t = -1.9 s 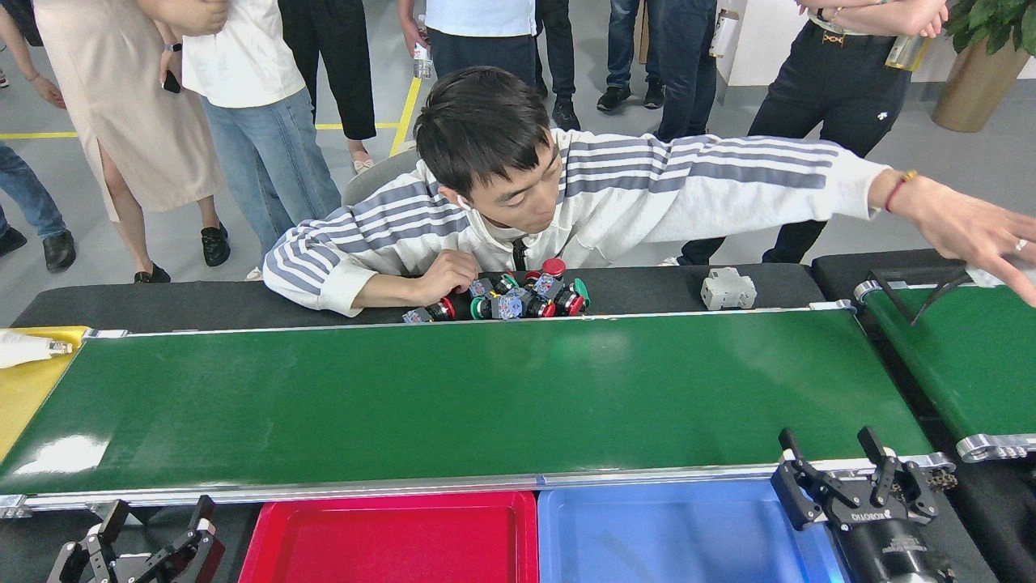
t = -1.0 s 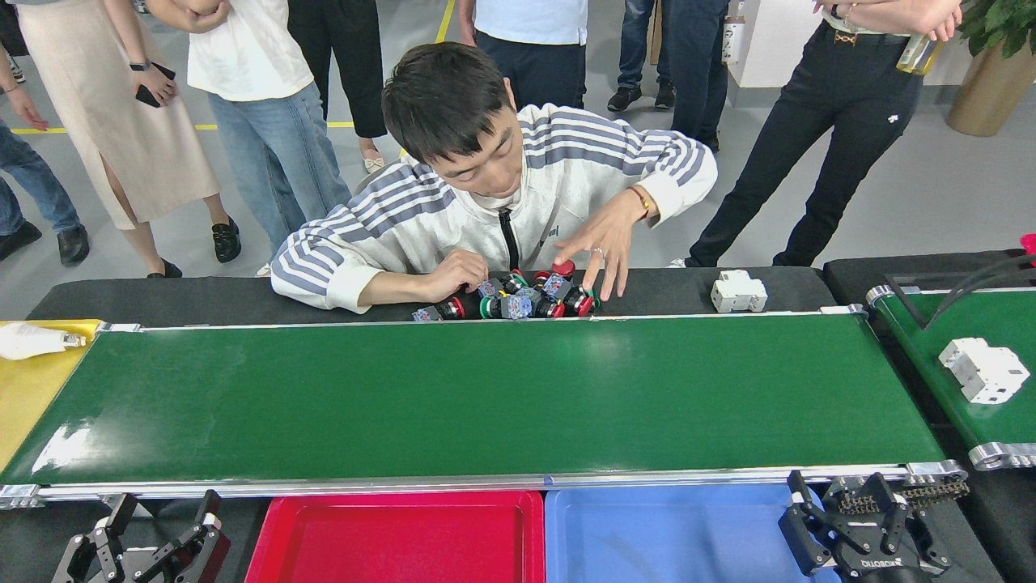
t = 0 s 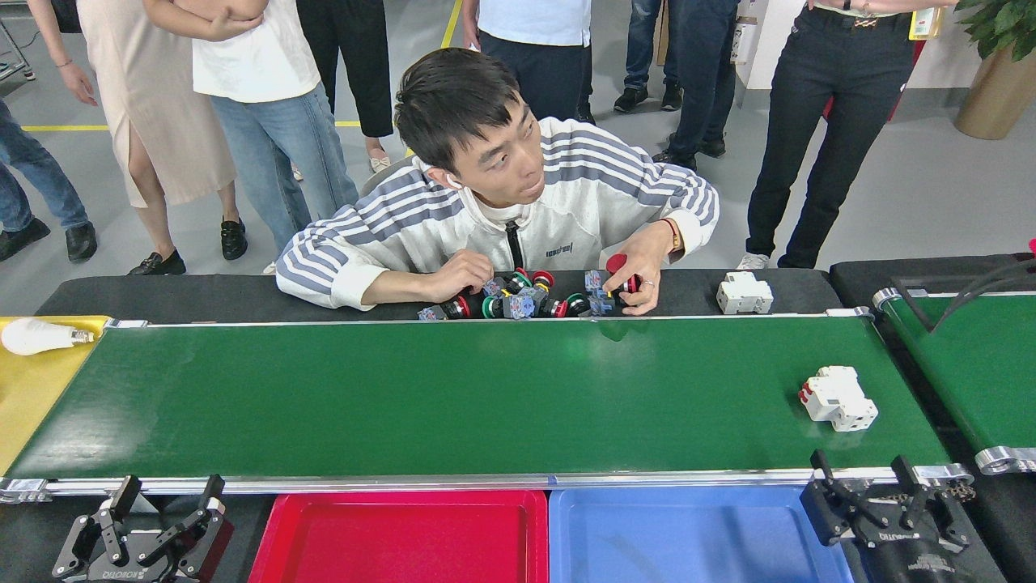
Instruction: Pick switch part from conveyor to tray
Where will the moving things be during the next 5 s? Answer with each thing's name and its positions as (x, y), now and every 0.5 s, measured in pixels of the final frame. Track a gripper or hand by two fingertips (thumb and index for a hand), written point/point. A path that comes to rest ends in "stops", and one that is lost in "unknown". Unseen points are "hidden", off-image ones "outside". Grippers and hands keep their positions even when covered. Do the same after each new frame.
white circuit breaker: (839, 398) (809, 403) (774, 400) (749, 399) (763, 478) (782, 566) (779, 574) (783, 575) (785, 577) (787, 577) (800, 580)
white circuit breaker: (745, 295) (754, 298) (760, 300) (761, 299) (757, 297) (757, 298) (763, 300) (769, 301) (772, 301) (775, 302) (793, 308)
red mushroom push-button switch: (609, 275) (916, 325) (1029, 362) (1028, 390) (996, 398) (942, 403) (897, 416) (867, 417) (812, 406) (654, 430) (489, 502)
red push-button switch: (615, 288) hidden (999, 342) (983, 344) (901, 343) (818, 341) (791, 343) (763, 345) (736, 345) (708, 344) (688, 346)
green push-button switch: (610, 301) hidden (1015, 369) (994, 371) (938, 370) (886, 370) (856, 373) (826, 375) (797, 373) (769, 375) (747, 379)
red push-button switch: (549, 306) (558, 307) (566, 308) (567, 306) (585, 302) (631, 302) (797, 288) (984, 329) (1006, 380) (922, 404) (885, 414)
red push-button switch: (575, 304) (585, 308) (592, 309) (591, 309) (618, 308) (674, 307) (842, 287) hidden (1013, 379) (983, 385) (917, 418)
green push-button switch: (526, 291) (535, 293) (542, 293) (542, 294) (544, 299) (550, 303) (554, 303) (560, 303) (814, 331) (1009, 363) (1006, 385)
green push-button switch: (510, 306) (519, 306) (526, 306) (526, 306) (524, 301) (527, 296) (533, 296) (539, 297) (553, 300) (559, 301) (564, 296)
yellow push-button switch: hidden hidden hidden hidden hidden (520, 310) (524, 311) (531, 311) (538, 311) (542, 311) (554, 309)
green push-button switch: (510, 287) (518, 285) (525, 285) (523, 285) (520, 286) (524, 287) (530, 287) (537, 289) (544, 291) (551, 296) (576, 303)
red push-button switch: (445, 311) (455, 310) (461, 309) (461, 309) (457, 309) (456, 309) (461, 309) (466, 308) (468, 308) (471, 307) (486, 306)
red push-button switch: (497, 288) (506, 287) (514, 287) (516, 283) (513, 282) (512, 283) (518, 283) (524, 285) (528, 287) (529, 286) (536, 285)
hand on the left: (484, 266)/(492, 280) (493, 267)/(501, 280) (501, 267)/(508, 280) (502, 264)/(508, 276) (499, 261)/(505, 274) (499, 260)/(505, 274) (503, 262)/(511, 276) (511, 263)/(518, 277) (512, 260)/(518, 273) (511, 258)/(516, 271) (526, 258)/(529, 274)
hand on the right: (607, 287)/(625, 301) (917, 322)/(923, 324) (984, 306)/(1015, 306) (714, 272)/(729, 289) (571, 272)/(579, 301) (622, 288)/(659, 314) (776, 290)/(836, 289) (972, 310)/(1005, 295) (758, 295)/(761, 298) (540, 271)/(537, 294) (547, 267)/(550, 299)
robot's left gripper: (142, 480)/(219, 480) (155, 463)/(230, 464) (163, 459)/(236, 459) (160, 455)/(233, 455) (159, 468)/(232, 468) (159, 469)/(233, 469) (169, 465)/(242, 466) (192, 452)/(261, 455) (202, 446)/(271, 450) (204, 448)/(271, 452) (195, 439)/(264, 442)
robot's right gripper: (895, 459)/(819, 453) (864, 431)/(795, 426) (784, 402)/(736, 403) (742, 390)/(738, 390) (810, 464)/(762, 473) (863, 505)/(790, 507) (881, 477)/(809, 470) (897, 437)/(835, 428) (838, 427)/(837, 426) (618, 449)/(615, 452) (533, 474)/(489, 534)

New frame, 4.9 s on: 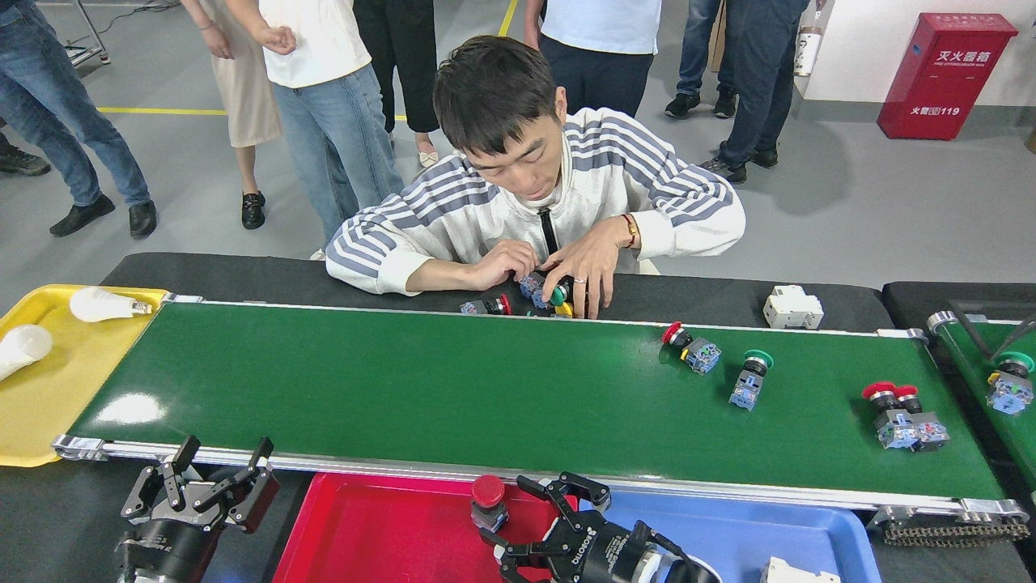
white circuit breaker: (800, 580) hidden (789, 578) (795, 579) (798, 580) hidden (795, 580) (788, 576) (774, 570) (779, 573) hidden
white circuit breaker: (793, 308) (793, 308) (782, 305) (789, 307) (792, 308) (792, 308) (790, 306) (775, 303) (758, 298) (760, 299) (797, 311)
red mushroom push-button switch: (489, 502) (487, 500) (479, 502) (484, 501) (486, 500) (487, 500) (484, 500) (474, 502) (465, 504) (467, 502) (491, 497)
red push-button switch: (691, 347) (656, 345) (612, 342) (583, 341) (553, 340) (522, 338) (484, 337) (439, 337) (395, 340) (369, 339) (369, 328)
green push-button switch: (751, 379) (713, 377) (667, 374) (636, 373) (603, 372) (571, 369) (529, 368) (481, 366) (435, 368) (410, 366) (440, 428)
red push-button switch: (889, 415) (848, 413) (800, 406) (767, 406) (733, 406) (688, 406) (534, 481) (466, 562) (455, 565) (459, 562) (481, 557)
red push-button switch: (921, 418) (881, 416) (830, 410) (798, 409) (760, 407) (715, 406) (547, 494) hidden hidden hidden hidden
green push-button switch: (1010, 382) (965, 412) (915, 418) (883, 420) (848, 421) (814, 419) (769, 415) (716, 408) (667, 403) (638, 403) (627, 405)
green push-button switch: (562, 296) (586, 291) hidden (1015, 394) (967, 403) (896, 419) (852, 415) (797, 406) (748, 400) (717, 399) (710, 406)
yellow push-button switch: (550, 309) (586, 306) hidden (1026, 364) (1007, 373) (970, 386) (915, 392) (862, 382) (812, 374) (783, 375) (779, 386)
green push-button switch: (573, 303) (599, 301) hidden hidden (1032, 384) (1025, 378) (975, 385) (923, 403) (872, 394) (842, 395) (838, 409)
red push-button switch: (486, 306) (485, 306) (476, 308) (482, 307) (484, 306) (486, 306) (482, 304) (547, 292) (586, 265) hidden (1034, 415)
red push-button switch: (536, 285) (541, 280) (541, 285) (549, 287) (551, 289) (547, 293) (546, 285) (559, 291) (598, 273) hidden hidden
green push-button switch: (541, 313) (544, 314) (538, 314) (544, 314) (548, 314) (554, 312) (560, 309) (578, 309) (600, 289) hidden hidden
hand on the left: (526, 258)/(529, 274) (526, 259)/(529, 274) (522, 266)/(530, 282) (529, 266)/(536, 282) (520, 252)/(526, 262) (511, 244)/(519, 253) (492, 288)/(508, 312) (524, 275)/(532, 298) (495, 282)/(506, 296) (501, 290)/(512, 307) (533, 289)/(544, 308)
hand on the right: (546, 264)/(546, 298) (574, 293)/(601, 313) (1031, 333)/(1034, 315) (1029, 316)/(1034, 298) (658, 284)/(673, 295) (541, 296)/(538, 312) (547, 282)/(541, 301) (537, 260)/(546, 307) (583, 251)/(580, 290) (966, 341)/(970, 327) (829, 296)/(866, 316)
robot's left gripper: (198, 440)/(266, 443) (195, 451)/(263, 455) (198, 451)/(267, 457) (210, 451)/(278, 458) (209, 447)/(277, 455) (224, 436)/(291, 445) (227, 422)/(293, 432) (395, 383)/(451, 416) (395, 368)/(448, 390) (411, 380)/(413, 381) (434, 417)/(463, 445)
robot's right gripper: (529, 480)/(486, 541) (766, 428)/(696, 435) (857, 487)/(780, 482) (853, 449)/(780, 447) (780, 422)/(714, 428) (715, 405)/(709, 406) (593, 462)/(543, 514) (600, 462)/(551, 512) (855, 486)/(785, 484) (686, 418)/(626, 440) (628, 404)/(622, 407)

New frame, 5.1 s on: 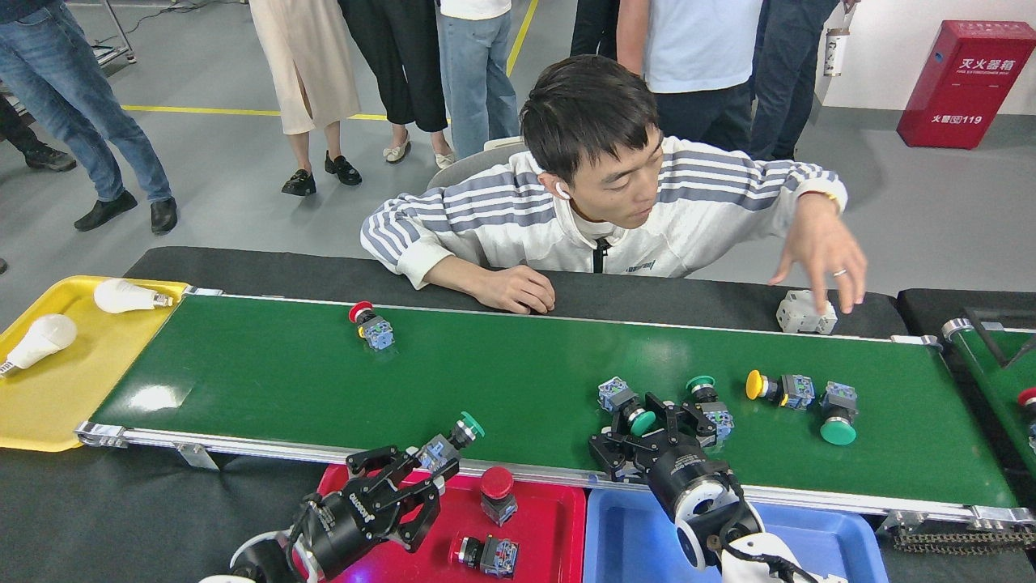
white circuit breaker: hidden (804, 581) (795, 578) (758, 551) (728, 548) (765, 565) (778, 572) (774, 570) (748, 554) (745, 554) hidden
white circuit breaker: (806, 314) (1000, 240) hidden (1013, 338) (917, 320) (954, 354) (916, 374) (861, 376) (796, 363) (754, 364) (749, 373)
red mushroom push-button switch: (497, 496) (492, 499) (475, 499) (440, 507) (417, 512) (448, 503) (460, 500) (456, 501) (434, 508) (434, 508) (456, 502)
red push-button switch: (371, 325) (334, 326) (289, 330) (203, 351) (128, 373) (153, 346) (145, 337) (111, 339) (29, 378) (26, 382) (68, 358)
green push-button switch: (448, 444) (440, 517) (429, 520) (395, 533) (372, 541) (403, 528) (413, 524) (411, 526) (390, 536) (390, 535) (414, 526)
red push-button switch: (487, 555) (482, 559) (471, 565) (440, 573) (420, 578) (448, 571) (457, 568) (453, 572) (430, 580) (431, 580) (448, 577)
green push-button switch: (625, 405) (569, 470) (494, 529) (461, 539) (438, 542) (468, 535) (478, 534) (467, 545) (447, 554) (447, 554) (467, 549)
green push-button switch: (709, 408) (671, 406) (623, 400) (544, 395) (476, 398) (482, 395) (461, 395) (423, 396) (362, 405) (322, 409) (354, 460)
yellow push-button switch: (779, 389) (739, 385) (691, 379) (610, 371) (542, 369) (551, 372) (532, 374) (494, 373) (435, 379) (393, 380) (386, 374)
green push-button switch: (839, 413) (795, 410) (746, 402) (662, 387) (595, 384) (630, 385) (563, 451) (517, 524) (494, 534) (494, 534) (514, 532)
red push-button switch: (1034, 415) (928, 429) (871, 418) (780, 394) (708, 383) (719, 397) (700, 402) (659, 401) (600, 398) (558, 400) (545, 401)
red push-button switch: hidden (1020, 410) (913, 430) (818, 403) (743, 391) (755, 408) (736, 416) (695, 414) (634, 410) (590, 410) (577, 411)
green push-button switch: hidden hidden (970, 415) (865, 397) (787, 381) (801, 403) (784, 411) (743, 410) (681, 402) (639, 404) (625, 406)
hand on the left: (541, 288)/(552, 308) (535, 288)/(547, 308) (522, 291)/(533, 311) (487, 290)/(495, 306) (437, 294)/(444, 308) (231, 253)/(215, 264) (159, 292)/(123, 305) (123, 321)/(93, 330) (45, 324)/(25, 329) (42, 324)/(21, 328) (79, 290)/(62, 293)
hand on the right: (775, 280)/(821, 311) (984, 263)/(1028, 241) (1034, 299)/(1034, 290) (535, 256)/(530, 274) (399, 259)/(393, 275) (448, 252)/(441, 268) (465, 249)/(458, 266) (461, 250)/(455, 266) (430, 253)/(422, 270) (427, 252)/(420, 270) (457, 249)/(448, 266)
robot's left gripper: (420, 443)/(461, 489) (307, 423)/(361, 450) (219, 415)/(285, 421) (183, 367)/(248, 360) (138, 378)/(207, 365) (246, 379)/(309, 391) (291, 458)/(349, 489) (325, 421)/(385, 448) (318, 422)/(378, 440) (323, 403)/(333, 404) (352, 460)/(397, 493)
robot's right gripper: (630, 405)/(628, 406) (600, 457)/(549, 494) (622, 457)/(565, 500) (793, 471)/(722, 475) (641, 384)/(578, 396) (641, 383)/(636, 384) (575, 421)/(553, 435) (521, 467)/(469, 527) (781, 466)/(711, 473) (756, 433)/(690, 449) (682, 412)/(627, 442)

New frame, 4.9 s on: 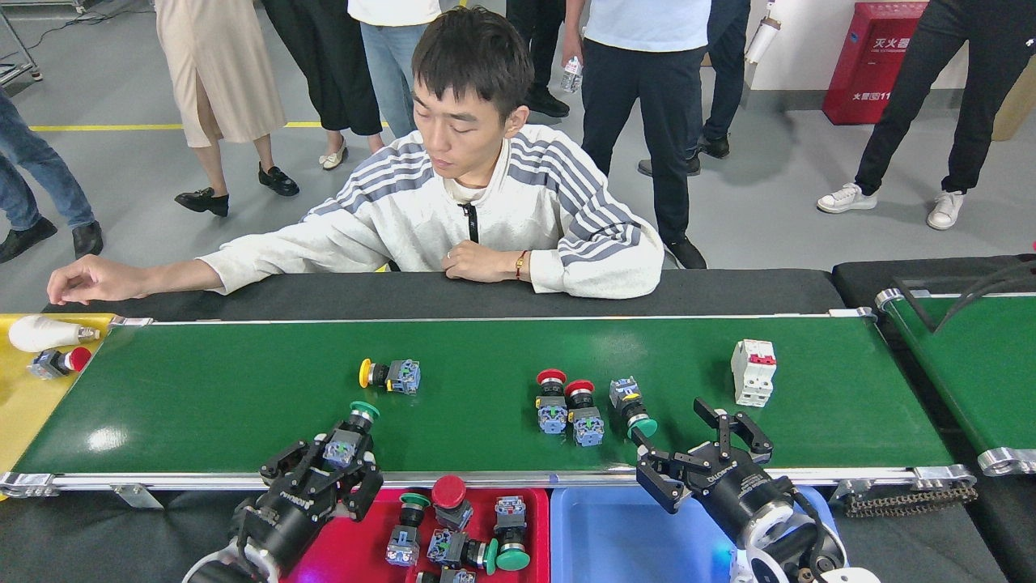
white circuit breaker: hidden hidden hidden (780, 572) (755, 560) (719, 545) (701, 537) (707, 539) (733, 552) (744, 559) (747, 562)
white circuit breaker: (753, 371) (737, 379) (708, 381) (658, 375) (597, 371) (521, 373) (464, 378) (434, 382) (429, 383) (406, 383) (371, 386)
red mushroom push-button switch: (452, 504) (467, 499) (472, 497) (458, 500) (439, 506) (406, 513) (388, 519) (393, 520) (416, 515) (425, 513) (428, 513)
red push-button switch: (60, 363) (92, 346) (105, 339) (79, 351) (47, 369) hidden hidden hidden (5, 395) (9, 388) (168, 313)
green push-button switch: (408, 528) (431, 519) (435, 517) (421, 521) (401, 528) (370, 540) (354, 547) (358, 547) (381, 541) (389, 539) (393, 539)
green push-button switch: (463, 551) (477, 546) (482, 544) (469, 546) (452, 551) (421, 560) (405, 566) (410, 566) (432, 560) (440, 559) (443, 559)
green push-button switch: (350, 436) (365, 526) (355, 536) (340, 542) (321, 552) (292, 568) (277, 577) (280, 576) (302, 564) stops
yellow push-button switch: (390, 376) (375, 370) (350, 365) (300, 371) (240, 383) (156, 407) (121, 409) (154, 389) (263, 455) (330, 551) (349, 577)
green push-button switch: (510, 533) (525, 531) (531, 530) (517, 533) (499, 533) (468, 536) (452, 539) (457, 540) (480, 537) (487, 537) (490, 538)
red push-button switch: (550, 402) (532, 400) (488, 391) (409, 396) (352, 406) (272, 428) (212, 442) (205, 451) (217, 442) (190, 438) (153, 439)
red push-button switch: (583, 413) (563, 405) (516, 375) (442, 395) (387, 405) (308, 425) (247, 440) (236, 447) (249, 439) (222, 436) (186, 437)
green push-button switch: (633, 408) (602, 400) (546, 383) (482, 433) (479, 543) hidden hidden hidden hidden hidden hidden
hand on the left: (70, 296)/(52, 300) (105, 273)/(89, 275) (132, 219)/(125, 233) (104, 231)/(100, 247) (65, 250)/(60, 267) (20, 291)/(18, 309) (0, 316)/(0, 332) (0, 308)/(0, 323) (10, 292)/(0, 303) (19, 366)/(0, 364) (173, 295)/(150, 309)
hand on the right: (450, 249)/(442, 266) (475, 248)/(467, 266) (482, 248)/(474, 264) (464, 248)/(456, 264) (437, 250)/(429, 268) (389, 259)/(379, 277) (363, 263)/(353, 281) (368, 261)/(359, 279) (400, 256)/(392, 273) (413, 254)/(405, 272) (417, 254)/(409, 272)
robot's left gripper: (358, 432)/(366, 436) (349, 477)/(399, 523) (204, 459)/(274, 466) (231, 391)/(296, 395) (222, 392)/(285, 391) (130, 421)/(192, 407) (103, 415)/(164, 397) (153, 390)/(159, 389) (271, 446)/(290, 456) (285, 523)/(335, 570) (121, 487)/(197, 492)
robot's right gripper: (697, 406)/(639, 432) (614, 404)/(562, 434) (545, 394)/(544, 395) (463, 447)/(439, 473) (520, 421)/(468, 473) (776, 373)/(714, 381) (771, 382)/(711, 392) (767, 382)/(708, 394) (792, 381)/(732, 390) (808, 431)/(744, 445) (828, 456)/(757, 466)

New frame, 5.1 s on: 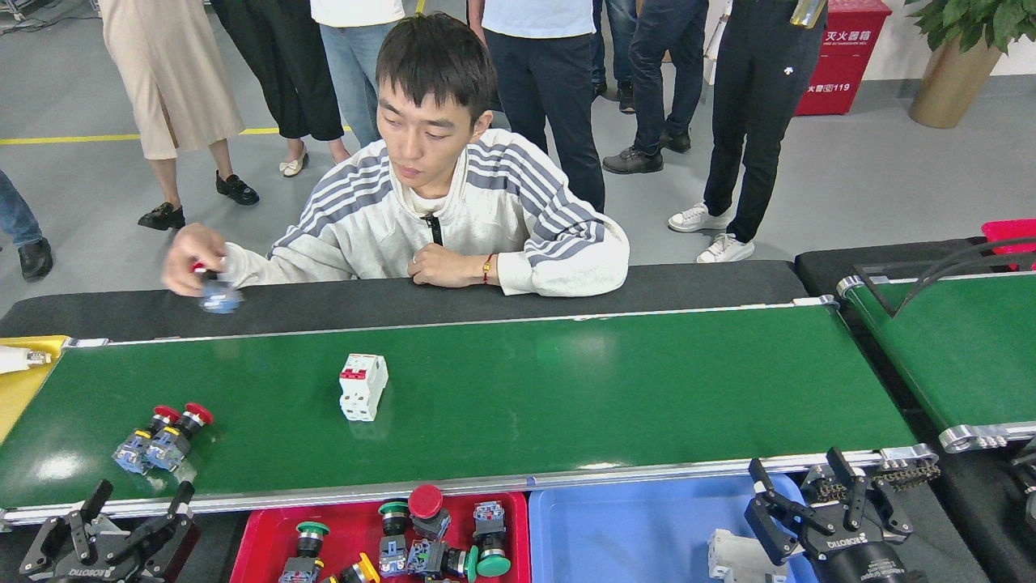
white circuit breaker: (748, 562) (737, 557) (726, 552) (732, 554) (754, 564) (760, 568) (761, 568) (758, 567) (731, 554) (703, 541) (695, 538)
white circuit breaker: (363, 387) (314, 393) (264, 403) (239, 401) (257, 392) (237, 390) (198, 391) (161, 393) (82, 421) (24, 446) (12, 447)
red mushroom push-button switch: (429, 513) (420, 515) (409, 517) (415, 516) (435, 510) (441, 508) (442, 508) (441, 508) (415, 517) (388, 525) (381, 527)
red push-button switch: (215, 291) (310, 279) (334, 277) (345, 276) (375, 269) (390, 271) (394, 274) (391, 274) (355, 282) (317, 294) (305, 298)
green push-button switch: (393, 539) (384, 542) (373, 545) (379, 542) (400, 533) (407, 530) (408, 530) (407, 531) (381, 540) (354, 550) (347, 553)
green push-button switch: (444, 559) (434, 561) (423, 564) (430, 561) (449, 555) (454, 555) (455, 555) (454, 555) (430, 562) (405, 570) (398, 572)
green push-button switch: (303, 555) (294, 560) (284, 566) (293, 562) (313, 552) (318, 548) (318, 549) (316, 549) (290, 562) (265, 574) (257, 577)
yellow push-button switch: (351, 578) (342, 580) (331, 581) (340, 580) (358, 573) (361, 569) (359, 568) (358, 568) (335, 577) (312, 581) (307, 581)
green push-button switch: (490, 538) (481, 539) (470, 541) (478, 540) (497, 537) (503, 536) (502, 537) (501, 538) (476, 540) (452, 544) (446, 545)
red push-button switch: (144, 439) (88, 442) (60, 439) (119, 425) (204, 440) (344, 515) (410, 561) (407, 564) (383, 573) (359, 579) (354, 581)
red push-button switch: (178, 437) (124, 449) (74, 458) (117, 451) (191, 480) hidden hidden hidden hidden hidden hidden
hand on the left: (218, 267)/(194, 287) (307, 261)/(299, 287) (329, 263)/(327, 290) (339, 261)/(337, 289) (370, 256)/(367, 282) (381, 259)/(390, 276) (383, 261)/(398, 275) (380, 261)/(396, 276) (342, 270)/(360, 285) (303, 282)/(321, 296) (291, 287)/(309, 300)
hand on the right: (418, 254)/(410, 272) (405, 255)/(397, 273) (390, 258)/(382, 276) (399, 257)/(391, 274) (427, 252)/(419, 270) (436, 251)/(428, 269) (436, 251)/(428, 269) (433, 251)/(425, 269) (398, 257)/(390, 275) (361, 265)/(352, 284) (348, 268)/(339, 287)
robot's left gripper: (114, 487)/(190, 490) (33, 462)/(109, 459) (43, 455)/(101, 446) (123, 438)/(131, 438) (206, 453)/(211, 456) (318, 549)/outside (205, 476)/(263, 506) (88, 476)/(160, 480) (22, 449)/(97, 440) outside/(54, 462) outside/(12, 458)
robot's right gripper: (828, 456)/(757, 466) (821, 451)/(750, 463) (813, 445)/(745, 459) (814, 450)/(747, 464) (850, 453)/(780, 463) (856, 457)/(785, 466) (852, 460)/(781, 470) (850, 460)/(780, 470) (832, 449)/(764, 462) (776, 418)/(714, 437) (771, 418)/(710, 438)

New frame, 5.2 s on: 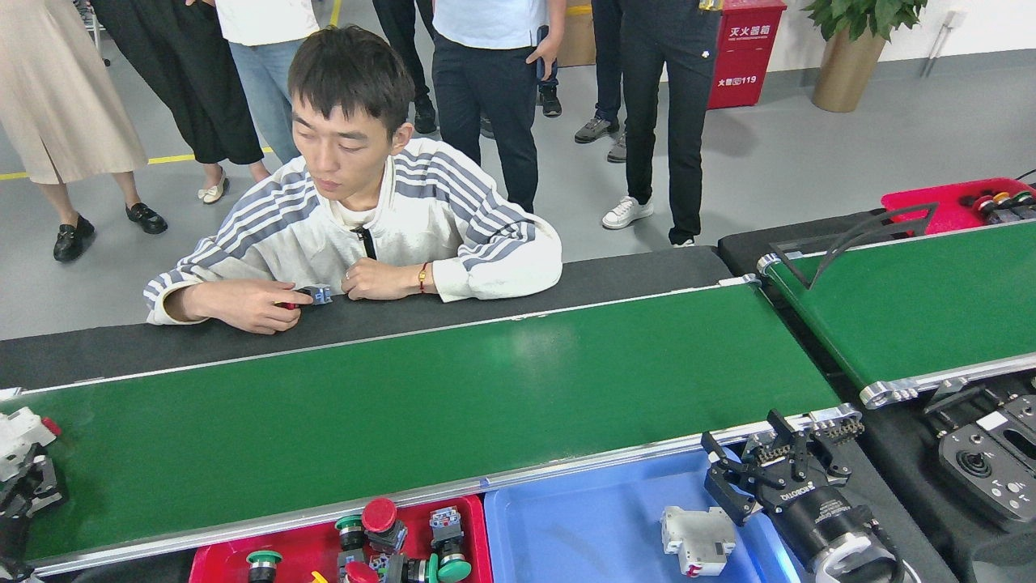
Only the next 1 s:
white circuit breaker: (699, 539) (750, 561) (784, 576)
white circuit breaker: (19, 441) (320, 422) (588, 508)
red mushroom push-button switch: (384, 526) (434, 512) (466, 503)
red push-button switch: (309, 296) (410, 289) (497, 287)
green push-button switch: (350, 552) (398, 534) (430, 522)
green push-button switch: (401, 570) (448, 558) (478, 550)
green push-button switch: (259, 577) (311, 550) (343, 534)
yellow push-button switch: (311, 581) (350, 570) (377, 560)
green push-button switch: (450, 544) (494, 537) (523, 534)
red push-button switch: (358, 581) (398, 569) (422, 562)
hand on the left: (295, 285)/(312, 300) (389, 269)/(406, 286) (444, 275)/(464, 293)
hand on the right: (351, 267)/(343, 287) (418, 249)/(410, 265) (461, 243)/(453, 260)
robot's left gripper: (15, 453)/(28, 449) (277, 401)/(286, 406) (598, 501)/(639, 575)
robot's right gripper: (771, 418)/(710, 438) (839, 423)/(772, 432) (944, 491)/(864, 492)

